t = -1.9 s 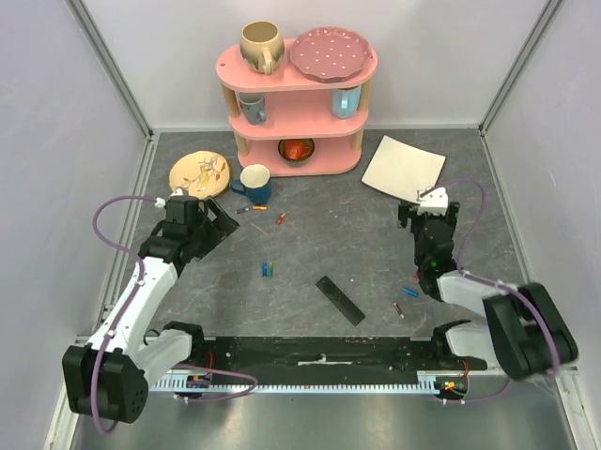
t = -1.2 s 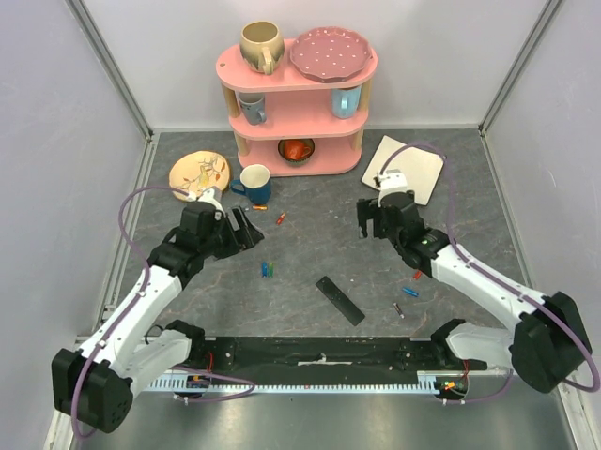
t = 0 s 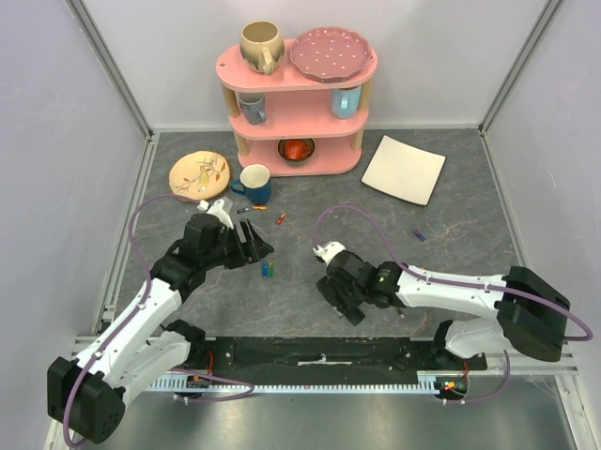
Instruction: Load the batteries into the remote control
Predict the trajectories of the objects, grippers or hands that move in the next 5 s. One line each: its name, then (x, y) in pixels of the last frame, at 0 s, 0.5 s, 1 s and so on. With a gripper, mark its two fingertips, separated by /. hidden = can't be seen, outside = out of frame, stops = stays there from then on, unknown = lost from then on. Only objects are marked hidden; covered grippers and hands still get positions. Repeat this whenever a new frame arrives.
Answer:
black remote control: (340, 300) (341, 300) (342, 299) (323, 276) (314, 259) (313, 253) stops
robot's left gripper: (252, 255)/(271, 249) (252, 255)/(272, 250) (252, 255)/(271, 249) (240, 252)/(259, 244) (229, 250)/(243, 242) (227, 250)/(241, 242) (230, 256)/(250, 245) (273, 249)/(302, 241) (297, 244)/(322, 240) (300, 246)/(323, 244) (301, 246)/(322, 246)
robot's right gripper: (334, 305)/(355, 287) (338, 309)/(355, 294) (340, 306)/(349, 298) (317, 281)/(329, 277) (315, 260)/(327, 262) (307, 254)/(326, 256) (311, 242)/(340, 244) (346, 254)/(378, 253) (351, 253)/(383, 251) stops

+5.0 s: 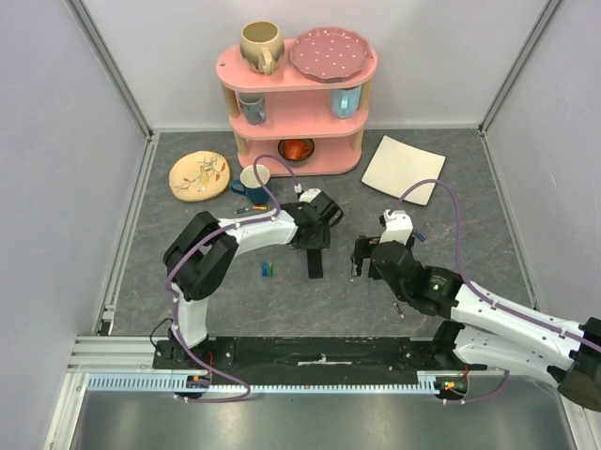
black remote control: (314, 253) (314, 253) (312, 255) (305, 247) (299, 244) (293, 249) (292, 250) (292, 249) (291, 249) (295, 252) (313, 250)
robot's left gripper: (301, 246)/(322, 245) (305, 247)/(320, 247) (305, 248)/(317, 248) (301, 216)/(311, 215) (284, 229)/(287, 233) (291, 240)/(291, 241) (293, 238)/(293, 239) (293, 237)/(293, 238) (293, 236)/(292, 237) (294, 236)/(292, 238) (280, 220)/(280, 226)
robot's right gripper: (353, 255)/(384, 253) (355, 255)/(387, 253) (357, 256)/(388, 254) (348, 250)/(379, 244) (326, 259)/(347, 249) (304, 276)/(317, 263) (295, 273)/(306, 260) (288, 271)/(296, 262) (287, 271)/(290, 265) (289, 274)/(293, 268) (311, 270)/(318, 262)

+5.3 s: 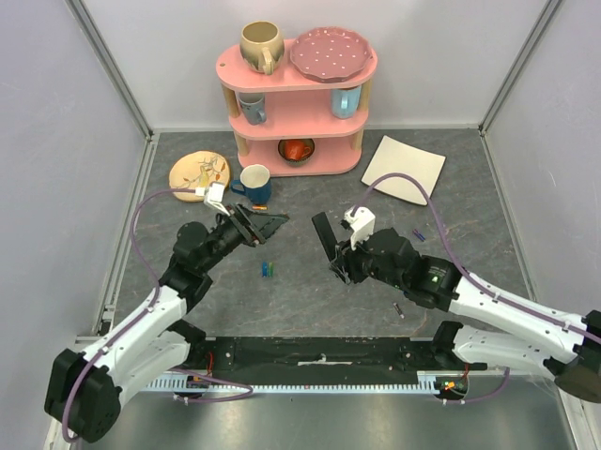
black remote control: (330, 246) (327, 243) (323, 246) (323, 246) (323, 246) (323, 245) (318, 242) (290, 240) (273, 243) stops
black battery cover: hidden hidden hidden hidden hidden hidden hidden (303, 258) (288, 260) stops
robot's left gripper: (278, 217)/(287, 216) (297, 236)/(312, 236) (303, 230)/(317, 230) (315, 237)/(328, 237) (320, 236)/(329, 236) (328, 235)/(330, 235) (323, 234)/(325, 234) (285, 231)/(287, 231) (272, 231)/(273, 232) (279, 234)/(280, 234) (280, 233)/(281, 233)
robot's right gripper: (329, 264)/(340, 256) (330, 258)/(342, 249) (325, 263)/(337, 255) (324, 264)/(336, 256) (324, 264)/(336, 256) (323, 264)/(335, 256) (318, 269)/(340, 253) (326, 260)/(354, 246) (312, 251)/(338, 243) (297, 259)/(317, 255) (291, 260)/(305, 256)

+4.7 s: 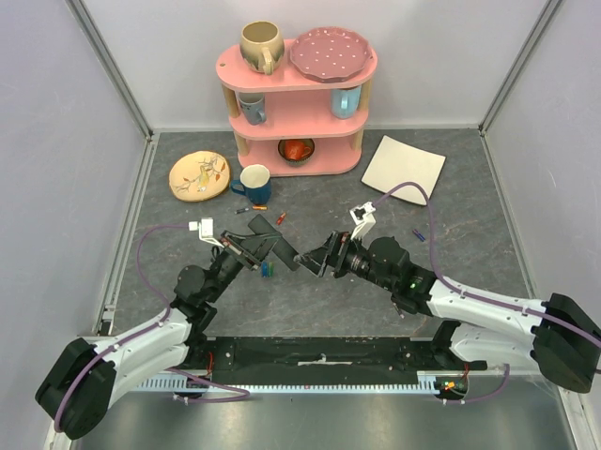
black remote control: (274, 243) (277, 246) (277, 246) (277, 246) (277, 246) (277, 246) (277, 246) (278, 244) (278, 244) (281, 246) (291, 244)
black battery cover: (289, 260) (292, 263) (292, 263) (292, 263) (292, 263) (292, 263) (292, 263) (293, 263) (293, 263) (296, 264) (303, 263)
robot's left gripper: (278, 232)/(279, 232) (282, 235)/(283, 235) (282, 235)/(283, 235) (282, 234)/(283, 235) (282, 235)/(283, 235) (282, 235)/(283, 235) (282, 234)/(283, 235) (283, 233)/(284, 233) (284, 233)/(284, 234) (285, 235)/(286, 235) (297, 236)/(298, 235)
robot's right gripper: (296, 258)/(313, 255) (288, 263)/(302, 259) (288, 260)/(299, 257) (288, 258)/(298, 256) (288, 257)/(296, 256) (288, 257)/(295, 256) (289, 257)/(294, 256) (290, 258)/(293, 257) (288, 260)/(298, 259) (287, 255)/(304, 249) (306, 262)/(332, 245)

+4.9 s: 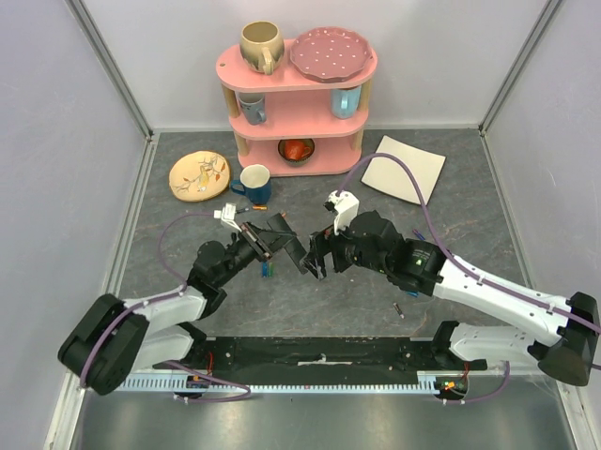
black remote control: (289, 243) (299, 248) (302, 251) (300, 252) (300, 251) (299, 250) (294, 250) (290, 250) (285, 259) (283, 268) (284, 270)
black battery cover: (301, 262) (310, 268) (312, 271) (310, 273) hidden hidden hidden hidden hidden (366, 242) (366, 242)
robot's left gripper: (294, 234)/(295, 233) (306, 237)/(306, 236) (308, 239)/(308, 238) (308, 238)/(308, 237) (308, 238)/(308, 237) (307, 237)/(308, 236) (309, 237)/(309, 236) (295, 239)/(295, 238) (290, 252)/(290, 251) (288, 258)/(288, 258) (289, 260)/(290, 260)
robot's right gripper: (303, 261)/(327, 244) (311, 263)/(338, 245) (301, 274)/(326, 256) (305, 272)/(325, 257) (308, 270)/(320, 260) (308, 269)/(319, 260) (311, 265)/(323, 257) (349, 249)/(362, 244) (360, 247)/(372, 244) (362, 244)/(374, 241) (357, 240)/(380, 236)

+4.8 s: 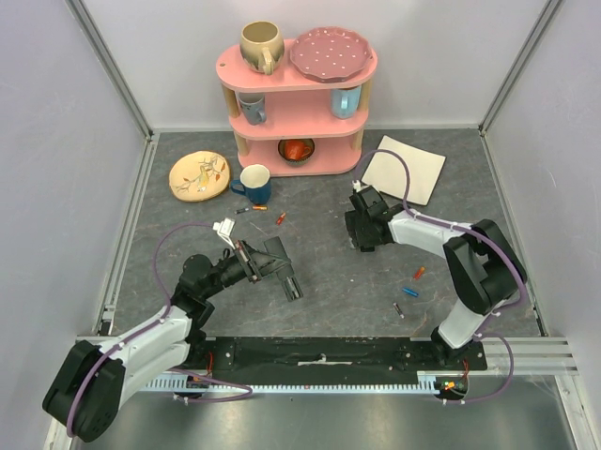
robot's right gripper: (356, 244)/(378, 240) (382, 233)/(408, 232) (400, 239)/(424, 243) (402, 241)/(425, 248) (402, 240)/(424, 247) (403, 232)/(426, 239) (407, 231)/(428, 237) (409, 227)/(429, 233) (404, 227)/(419, 232) (405, 232)/(416, 236) (408, 236)/(413, 238)

